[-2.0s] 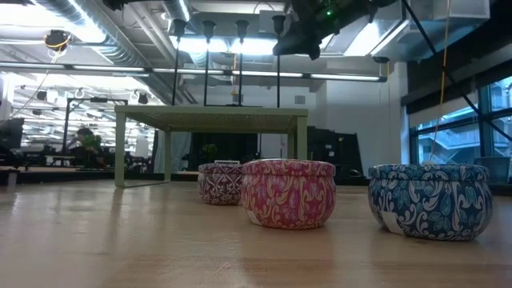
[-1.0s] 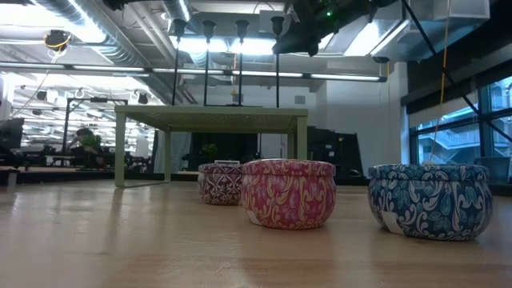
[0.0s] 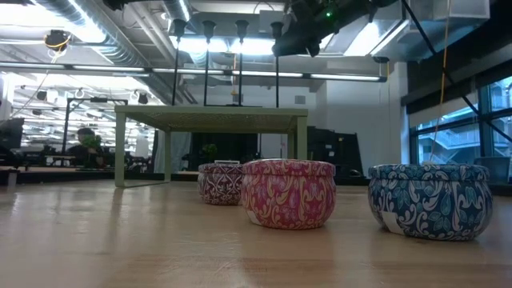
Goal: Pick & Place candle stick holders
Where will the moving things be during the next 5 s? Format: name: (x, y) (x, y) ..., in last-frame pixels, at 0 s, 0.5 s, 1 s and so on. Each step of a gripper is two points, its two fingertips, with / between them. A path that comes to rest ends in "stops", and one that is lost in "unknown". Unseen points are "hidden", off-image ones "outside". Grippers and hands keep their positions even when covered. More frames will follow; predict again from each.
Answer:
robot's left gripper: outside outside outside outside (197, 29)/(185, 7) (229, 95)/(225, 73) (232, 158)/(236, 151) (231, 167)/(234, 159) (230, 169)/(229, 158) (237, 165)/(239, 154) (237, 166)/(238, 152)
robot's right gripper: (271, 50)/(274, 54) (276, 53)/(281, 57) (321, 25)/(322, 36) (361, 42)/(348, 61) (367, 62)/(348, 80) (366, 58)/(347, 77) stops

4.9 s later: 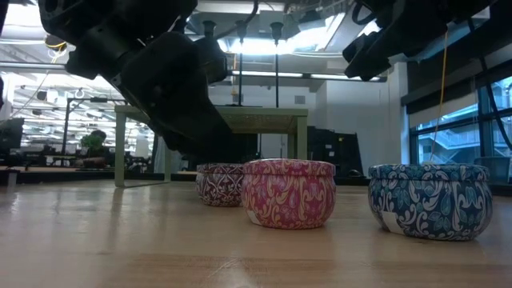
purple patterned candle tin: (220, 185) (220, 185) (221, 185) (229, 177) (224, 116) (182, 74) (165, 81) (157, 98) (162, 101) stops
robot's left gripper: (237, 166)/(238, 152) (238, 166)/(237, 152) (230, 194)/(223, 192) (238, 185)/(235, 183) (239, 128)/(239, 110) (188, 70)/(192, 55) (155, 98)/(170, 95) (153, 109)/(169, 106) (158, 109)/(175, 107) (158, 104)/(175, 103) (168, 70)/(175, 52)

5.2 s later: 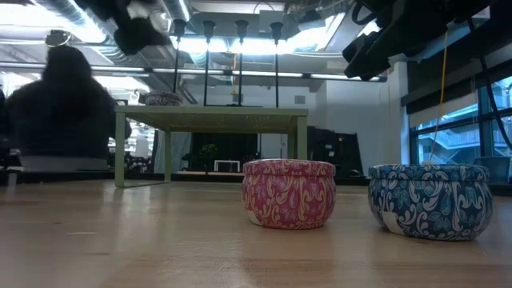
light teal patterned candle tin: hidden hidden hidden hidden hidden hidden hidden hidden (150, 74) (184, 78) (216, 83)
robot's left gripper: (169, 43)/(156, 8) outside (117, 10)/outside outside outside outside outside outside (136, 104)/(93, 84) (222, 71)/(222, 66) (215, 86)/(228, 83)
robot's right gripper: (368, 59)/(347, 75) (368, 58)/(346, 75) (364, 53)/(343, 70) (362, 50)/(341, 67) stops

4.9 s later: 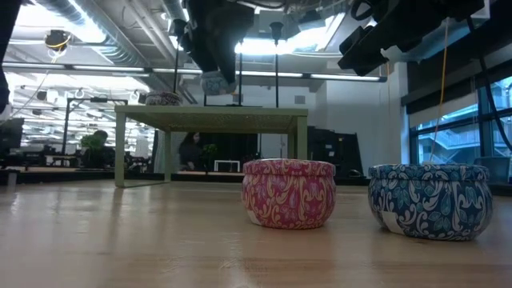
light teal patterned candle tin: (218, 82) (208, 86) (201, 97) (200, 98) stops
robot's left gripper: (216, 85)/(228, 81) (207, 88)/(216, 87) (199, 98)/(210, 101) (199, 102)/(209, 103) (198, 103)/(209, 103) (198, 103)/(208, 103) (198, 103)/(208, 103) (197, 104)/(208, 103) (197, 104)/(207, 104) (200, 98)/(206, 100) (200, 72)/(208, 74)

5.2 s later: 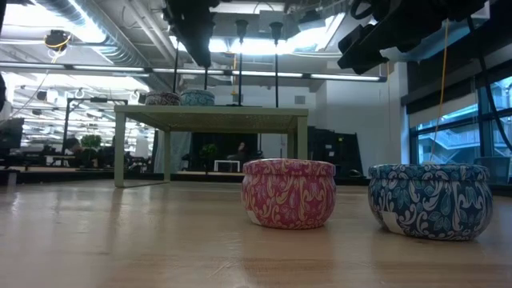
pink patterned candle tin: (289, 194) (289, 194) (289, 194) (289, 194) (289, 194) (289, 194) (289, 194) (296, 187) (304, 181) (311, 175) (314, 194)
robot's left gripper: (200, 65)/(205, 68) (200, 68)/(201, 68) (194, 97)/(194, 97) (199, 99)/(199, 99) (210, 67)/(210, 67) (178, 20)/(178, 20) (173, 43)/(172, 41) (181, 45)/(181, 40) (176, 48)/(174, 42) (175, 48)/(173, 41) (173, 49)/(169, 41)
robot's right gripper: (361, 50)/(340, 65) (361, 50)/(340, 65) (362, 50)/(340, 65) (361, 50)/(340, 65) (361, 50)/(340, 65) (341, 46)/(323, 63) (308, 34)/(292, 55) (321, 66)/(288, 102) (320, 130)/(274, 153) (311, 173)/(265, 181) (307, 180)/(267, 184)

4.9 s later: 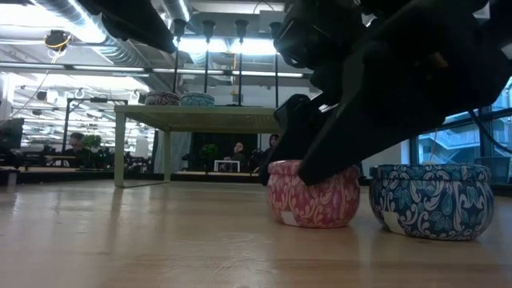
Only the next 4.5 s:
pink patterned candle tin: (314, 194) (306, 185) (288, 163) (269, 115) (252, 78) (245, 88) (237, 97) stops
robot's right gripper: (304, 176)/(264, 181) (313, 191)/(277, 191) (290, 161)/(256, 166) (258, 109)/(236, 107) (249, 80)/(238, 71) (237, 89)/(234, 85) (229, 99)/(230, 98) (227, 98)/(230, 98) (226, 97)/(228, 96) (223, 81)/(224, 81)

